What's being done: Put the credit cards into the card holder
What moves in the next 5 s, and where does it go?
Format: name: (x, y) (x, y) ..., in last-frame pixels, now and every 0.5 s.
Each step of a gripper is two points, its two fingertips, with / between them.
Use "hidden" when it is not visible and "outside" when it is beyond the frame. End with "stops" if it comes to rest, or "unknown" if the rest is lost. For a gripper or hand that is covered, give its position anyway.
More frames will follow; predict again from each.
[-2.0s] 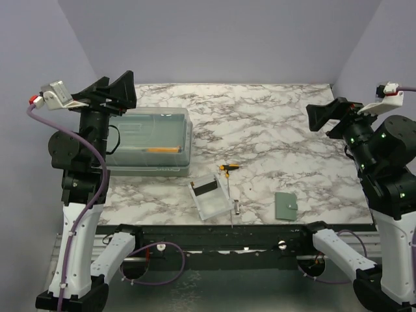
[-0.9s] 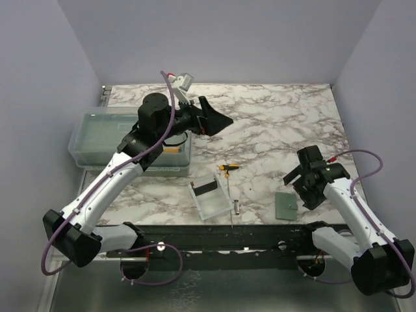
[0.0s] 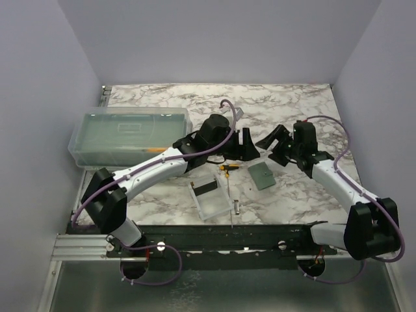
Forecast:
robot's left gripper: (247, 154)/(260, 156) (256, 168)/(259, 168) (258, 169)/(260, 169) (258, 169)/(260, 169) (259, 169)/(260, 169) (260, 171)/(262, 171) (260, 172)/(261, 172) (261, 172)/(261, 172) (260, 172)/(261, 172) (260, 172)/(261, 172) (257, 172)/(258, 172)
robot's right gripper: (258, 144)/(269, 155) (267, 166)/(276, 173) (266, 177)/(270, 182) (267, 170)/(273, 173) (265, 174)/(273, 177) (268, 175)/(269, 175) (279, 176)/(281, 177) (281, 174)/(288, 177) (262, 167)/(269, 171) (265, 172)/(273, 178) (264, 172)/(271, 178)

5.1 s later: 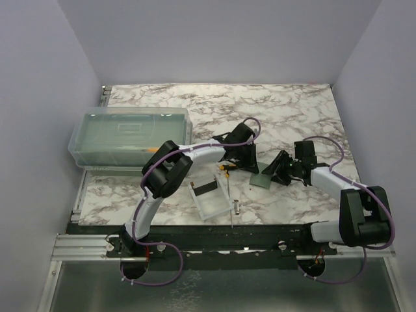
robot's left gripper: (257, 172)/(258, 172) (261, 171)/(261, 171) (265, 171)/(266, 171) (245, 163)/(250, 162) (247, 154)/(249, 154) (250, 168)/(251, 168) (256, 171)/(256, 171) (260, 172)/(260, 172) stops
robot's right gripper: (264, 172)/(271, 178) (263, 168)/(270, 174) (264, 165)/(270, 170) (257, 163)/(263, 169) (245, 160)/(251, 167) (256, 161)/(266, 168) (266, 164)/(276, 172) (273, 167)/(284, 177) (272, 167)/(282, 176) (270, 167)/(281, 175) (267, 163)/(276, 170)

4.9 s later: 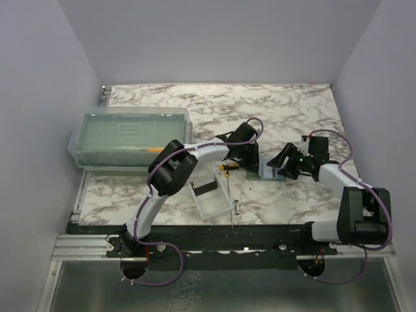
robot's left gripper: (261, 173)/(261, 173) (261, 173)/(261, 173) (249, 172)/(251, 172) (265, 163)/(266, 163) (264, 171)/(265, 171) stops
robot's right gripper: (268, 163)/(277, 171) (261, 158)/(266, 166) (260, 157)/(267, 165) (273, 156)/(282, 164) (272, 162)/(282, 169) (269, 161)/(277, 168) (267, 159)/(274, 166) (267, 162)/(272, 167) (264, 163)/(271, 170) stops

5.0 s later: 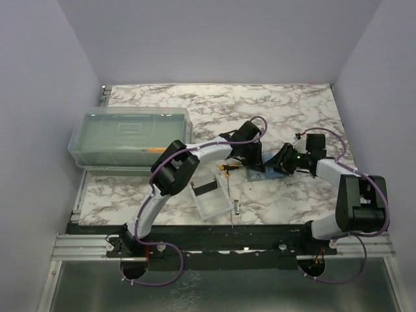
green card holder: (266, 169) (263, 169) (263, 169) (262, 170) (259, 172) (255, 173) stops
robot's left gripper: (263, 171)/(263, 171) (258, 172)/(258, 172) (263, 157)/(263, 157) (272, 147)/(272, 147) (269, 155)/(270, 154) (263, 156)/(264, 156) (257, 165)/(257, 165) (256, 168)/(256, 168) stops

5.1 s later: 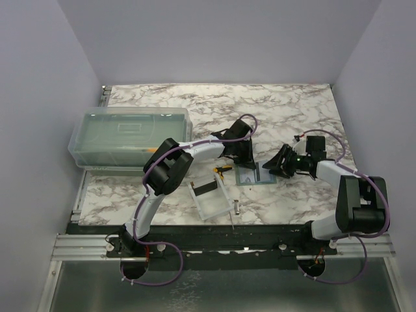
green card holder: (255, 173) (255, 173) (255, 173) (255, 173) (264, 172) (277, 171) stops
robot's left gripper: (255, 168)/(255, 168) (255, 168)/(255, 168) (248, 164)/(249, 164) (250, 155)/(251, 155) (253, 170)/(254, 170) (242, 154)/(248, 154) (208, 164)/(225, 172) (199, 176)/(212, 189) (198, 177)/(209, 190) (199, 176)/(207, 188) (199, 176)/(206, 184)
robot's right gripper: (263, 166)/(268, 171) (259, 164)/(263, 169) (251, 166)/(255, 172) (254, 162)/(259, 167) (271, 165)/(276, 169) (279, 156)/(290, 163) (267, 150)/(278, 154) (268, 153)/(279, 156) stops

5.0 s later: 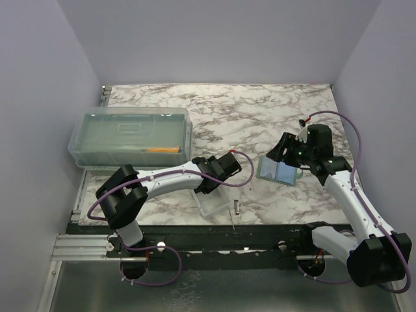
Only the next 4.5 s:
black credit card: (204, 186) hidden hidden hidden hidden hidden hidden hidden (245, 136) (277, 153)
robot's left gripper: (199, 176)/(206, 184) (201, 177)/(205, 183) (201, 179)/(204, 183) (202, 180)/(203, 182) (204, 182)/(204, 182) (205, 178)/(205, 178) (227, 144)/(227, 144) (238, 135)/(238, 135) (241, 138)/(241, 138) (252, 151)/(258, 149)
robot's right gripper: (268, 154)/(279, 158) (268, 154)/(279, 158) (268, 154)/(279, 158) (268, 154)/(279, 158) (268, 155)/(279, 158) (267, 155)/(279, 158) (252, 156)/(262, 159) (248, 146)/(249, 148) (249, 143)/(249, 143) (280, 155)/(280, 155)

